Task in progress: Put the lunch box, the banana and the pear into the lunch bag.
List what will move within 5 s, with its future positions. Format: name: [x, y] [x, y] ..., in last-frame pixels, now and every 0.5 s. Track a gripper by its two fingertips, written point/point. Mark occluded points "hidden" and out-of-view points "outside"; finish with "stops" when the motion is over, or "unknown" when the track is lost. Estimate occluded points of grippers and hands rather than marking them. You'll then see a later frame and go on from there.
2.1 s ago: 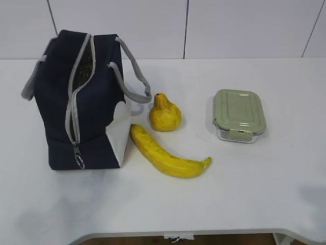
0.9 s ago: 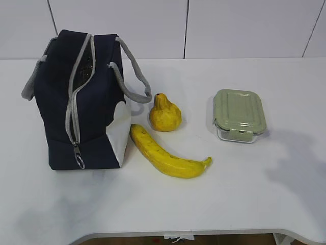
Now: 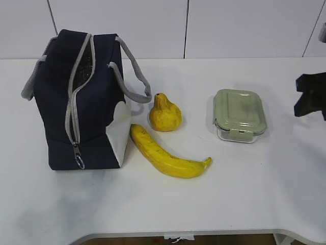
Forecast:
clear lunch box with green lid: [239, 115] [239, 115] [239, 115] [239, 115] [239, 115] [239, 115] [239, 115] [239, 115] [238, 115] [237, 114] [243, 96]
robot's right gripper: [300, 114]/[325, 117] [280, 94]/[296, 105] [279, 103]/[287, 116] [273, 110]/[280, 124] [273, 95]/[282, 112] [263, 105]/[272, 121] [250, 111]/[259, 126] [248, 108]/[257, 123] [250, 110]/[256, 121] [250, 109]/[255, 119] [255, 94]/[261, 105]

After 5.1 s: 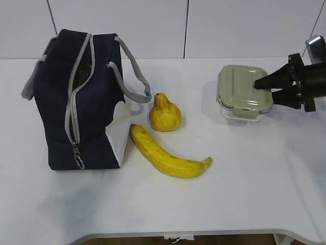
navy lunch bag with grey handles: [83, 102] [83, 102] [83, 102] [82, 102] [82, 103] [82, 103] [82, 103] [82, 105] [82, 110] [84, 109] [88, 104]
clear lunch box with green lid: [244, 92] [229, 68] [180, 47] [136, 32] [101, 33] [95, 25] [95, 16] [92, 15] [83, 37] [85, 60] [97, 83]
robot's left gripper: outside outside outside/[4, 58] [25, 77]/[43, 71] [42, 80]/[43, 80] [44, 81]/[44, 81] [44, 82]/[44, 82] [45, 82]/[45, 82] [45, 82]/[45, 82] [43, 82]/[43, 82] [51, 75]/[51, 75]
robot's right gripper: [257, 88]/[263, 99] [256, 61]/[261, 74] [195, 46]/[200, 60] [152, 10]/[160, 26] [119, 20]/[130, 36] [114, 33]/[125, 47] [116, 5]/[124, 25] [113, 6]/[121, 25] [95, 24]/[104, 42] [121, 67]/[133, 78] [103, 71]/[117, 80]

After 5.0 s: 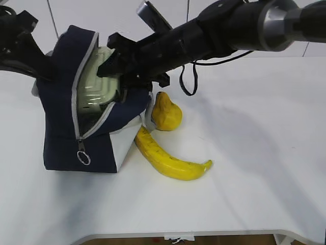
navy lunch bag with grey handles: [88, 104] [88, 105] [87, 105] [87, 105] [84, 105] [82, 104] [81, 104] [80, 104] stops
clear lunch box with green lid: [97, 82] [95, 101] [94, 103] [93, 106] [89, 110] [86, 114] [84, 116] [83, 117] [82, 117] stops
robot's left gripper: [51, 75]/[51, 75] [51, 75]/[51, 75] [50, 76]/[50, 76] [50, 77]/[50, 77] [48, 79]/[48, 79] [45, 79]/[45, 79] [43, 80]/[43, 80] [40, 82]/[40, 82] [39, 84]/[39, 84] [35, 86]/[35, 86] [35, 86]/[35, 86]
robot's right gripper: [104, 72]/[119, 81] [99, 94]/[112, 103] [96, 105]/[109, 114] [90, 97]/[111, 110] [104, 64]/[128, 72] [114, 57]/[138, 63] [153, 77]/[179, 76] [172, 102]/[197, 97] [161, 125]/[183, 111] [159, 151]/[180, 138] [156, 158]/[177, 145]

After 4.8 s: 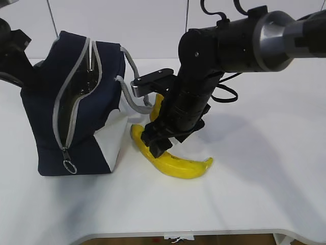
yellow banana: [167, 158] [167, 158] [174, 162] [166, 174] [164, 163] [188, 131] [220, 99] [165, 53] [103, 51] [76, 73] [84, 91]
robot's left gripper: [35, 86]/[35, 86] [35, 86]/[35, 86] [35, 86]/[35, 86] [35, 86]/[35, 86] [35, 86]/[35, 86] [35, 86]/[35, 86] [38, 83]/[38, 83] [39, 83]/[39, 83] [45, 79]/[45, 79] [48, 77]/[48, 77] [48, 77]/[48, 77]
robot's right gripper: [156, 152]/[177, 139] [155, 164]/[176, 152] [163, 169]/[177, 161] [156, 178]/[166, 172] [152, 172]/[162, 166] [171, 136]/[182, 130] [213, 111]/[224, 103] [178, 59]/[191, 55] [79, 19]/[94, 28] [66, 56]/[79, 64] [72, 83]/[88, 89]

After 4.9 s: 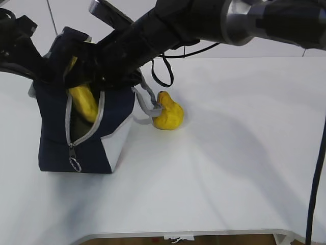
yellow banana: [83, 89] [86, 98] [84, 100] [82, 99] [80, 99] [79, 99] stops
yellow pear: [167, 112] [167, 112] [167, 112] [167, 112] [167, 112] [167, 112] [167, 112] [172, 106] [177, 101] [166, 68] [118, 44]
robot's left gripper: [48, 77]/[48, 77] [48, 77]/[48, 77] [47, 77]/[47, 77] [45, 79]/[45, 79] [42, 82]/[42, 82] [41, 83]/[41, 83] [40, 83]/[40, 83] [40, 83]/[40, 83] [40, 83]/[40, 83] stops
robot's right gripper: [73, 82]/[86, 87] [80, 76]/[104, 79] [138, 69]/[160, 64] [159, 79]/[179, 71] [154, 91]/[173, 83] [162, 91]/[181, 84] [155, 92]/[175, 87] [156, 102]/[175, 97] [169, 102]/[178, 99] [165, 57]/[175, 55] [117, 14]/[130, 18]

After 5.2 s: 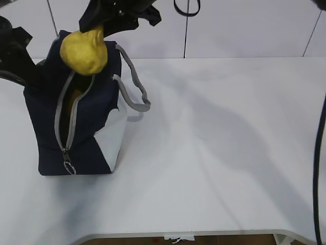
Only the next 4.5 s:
navy lunch bag with grey handles: [77, 104] [79, 104] [80, 104] [79, 104] [84, 101] [110, 98] [151, 96] [153, 93] [153, 102] [153, 103]
yellow banana: [77, 100] [78, 101] [78, 102] [78, 102] [84, 105] hidden hidden hidden hidden hidden
yellow pear: [85, 51] [92, 70] [92, 83] [91, 86] [95, 85] hidden hidden hidden hidden hidden
robot's left gripper: [39, 85]/[39, 85] [39, 86]/[39, 86] [42, 84]/[42, 84] [42, 84]/[42, 84] [42, 84]/[42, 84] [84, 67]/[84, 67] [130, 69]/[130, 69] [135, 66]/[136, 65] [131, 73]/[142, 65] [89, 73]/[102, 64]
robot's right gripper: [92, 26]/[104, 31] [96, 54]/[106, 57] [91, 41]/[116, 48] [110, 51]/[136, 55] [121, 67]/[131, 68] [140, 46]/[141, 46] [168, 45]/[168, 45] [172, 44]/[172, 44] [156, 45]/[174, 43] [166, 19]/[190, 18]

